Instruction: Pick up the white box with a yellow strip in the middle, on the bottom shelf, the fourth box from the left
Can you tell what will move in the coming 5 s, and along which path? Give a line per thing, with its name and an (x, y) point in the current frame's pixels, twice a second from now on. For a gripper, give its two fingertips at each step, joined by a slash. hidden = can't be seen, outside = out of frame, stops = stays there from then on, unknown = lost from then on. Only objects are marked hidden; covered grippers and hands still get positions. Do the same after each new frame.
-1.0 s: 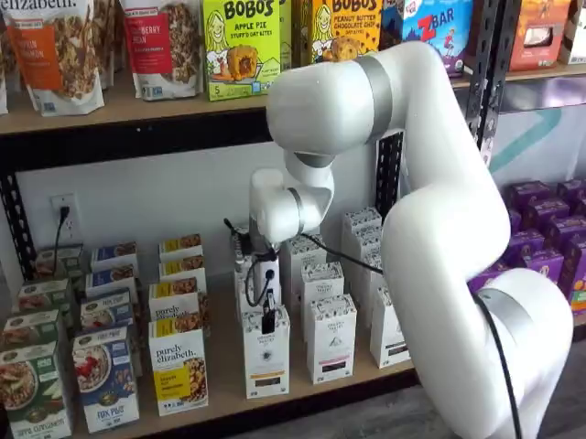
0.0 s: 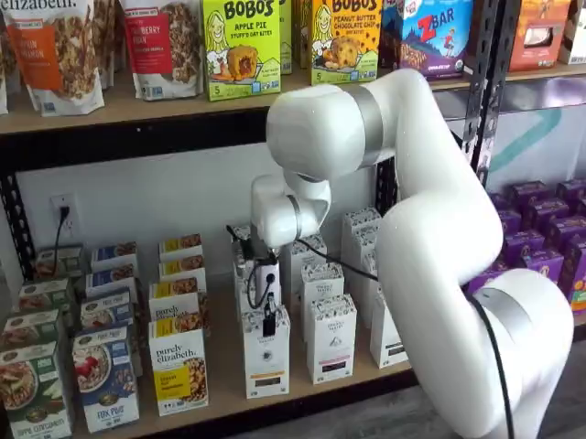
white box with yellow strip: (266, 353) (266, 353) (266, 353) (266, 353) (266, 353) (267, 354) (269, 357) (272, 360) (274, 362) (277, 364) (278, 365)
gripper: (269, 331)/(261, 304) (271, 336)/(264, 310) (271, 342)/(263, 315) (271, 341)/(265, 319) (275, 339)/(269, 319) (273, 339)/(268, 322) (275, 339)/(271, 325) (278, 343)/(273, 328) (280, 344)/(276, 328) (283, 345)/(278, 329) (287, 345)/(282, 328)

